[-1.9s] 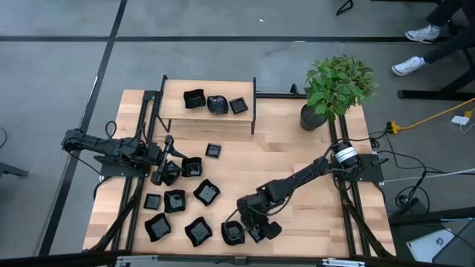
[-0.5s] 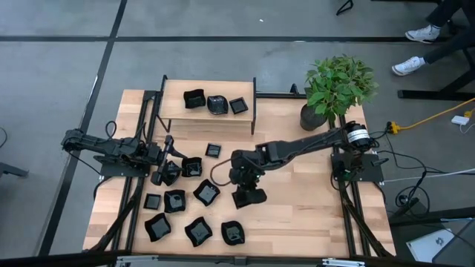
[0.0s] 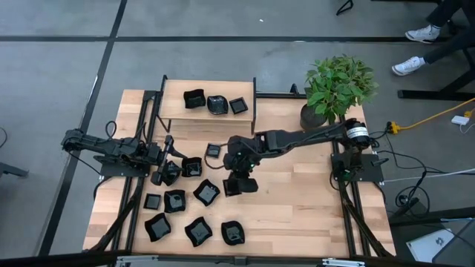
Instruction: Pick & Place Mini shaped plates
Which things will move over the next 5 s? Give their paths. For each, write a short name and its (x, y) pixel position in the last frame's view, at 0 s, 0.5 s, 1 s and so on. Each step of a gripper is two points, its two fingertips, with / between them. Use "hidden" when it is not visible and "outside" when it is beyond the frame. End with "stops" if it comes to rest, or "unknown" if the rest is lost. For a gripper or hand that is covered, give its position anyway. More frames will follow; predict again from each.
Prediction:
small square black dish: (232, 187) (225, 166) (218, 136) (220, 117) (230, 102) (236, 100) (237, 101) stops
robot's right gripper: (228, 181)/(228, 181) (222, 160)/(222, 160) (218, 130)/(218, 130) (222, 110)/(222, 110) (233, 97)/(233, 97) (242, 94)/(242, 94) (244, 94)/(244, 94) (243, 97)/(243, 97) stops

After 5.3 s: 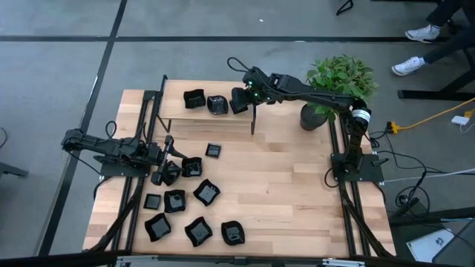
robot's right gripper: (243, 98)/(244, 98) (241, 98)/(247, 98) (241, 103)/(247, 102) (245, 101)/(246, 101) (236, 114)/(236, 114) (228, 132)/(228, 132) (225, 149)/(226, 147) (225, 150)/(226, 147) (214, 154)/(218, 148) (209, 154)/(223, 150) (212, 149)/(226, 148)

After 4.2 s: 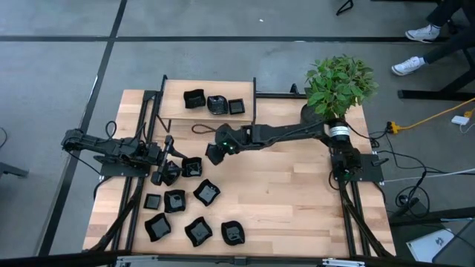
robot's right gripper: (211, 151)/(220, 144) (210, 151)/(224, 149) (213, 151)/(226, 150) (215, 153)/(221, 153) (216, 153)/(217, 153) (219, 153)/(219, 153) (219, 156)/(219, 156) (223, 151)/(223, 151) (228, 135)/(228, 135) (231, 126)/(231, 126) (237, 110)/(237, 110)

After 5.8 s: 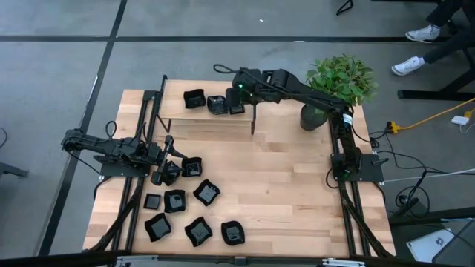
robot's right gripper: (245, 95)/(245, 95) (242, 99)/(242, 99) (242, 102)/(242, 102) (241, 102)/(241, 102) (239, 101)/(243, 101) (235, 101)/(248, 100) (233, 102)/(248, 101) (233, 104)/(245, 104) (231, 117)/(238, 116) (230, 138)/(233, 137) (232, 155)/(232, 155)

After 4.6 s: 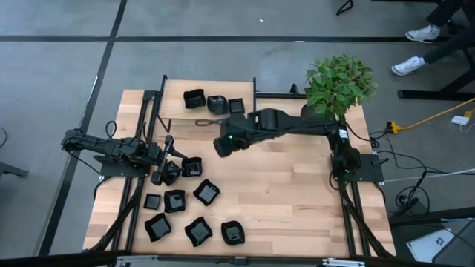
robot's right gripper: (230, 142)/(232, 142) (232, 158)/(233, 158) (229, 176)/(229, 176) (216, 193)/(216, 192) (212, 193)/(212, 193) (219, 190)/(219, 189) (226, 196)/(226, 196) (227, 189)/(227, 189) (237, 205)/(238, 204) (239, 233)/(243, 224) (233, 233)/(240, 218)

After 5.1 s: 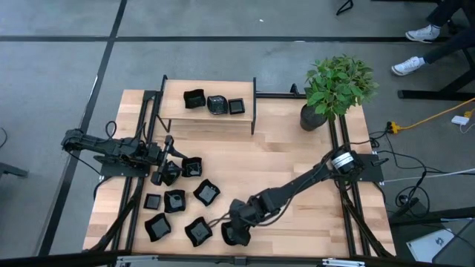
rounded black bowl: (233, 233) (233, 233) (233, 233) (233, 233) (234, 233) (235, 227) (235, 219) (236, 211) (236, 202) (229, 175) (222, 147)
robot's right gripper: (235, 235)/(241, 220) (233, 231)/(240, 216) (232, 231)/(238, 219) (234, 229)/(238, 221) (236, 226)/(237, 225) (238, 220)/(238, 220) (241, 212)/(241, 212) (241, 200)/(241, 200) (242, 191)/(242, 191) (241, 176)/(241, 176) (233, 145)/(233, 145)

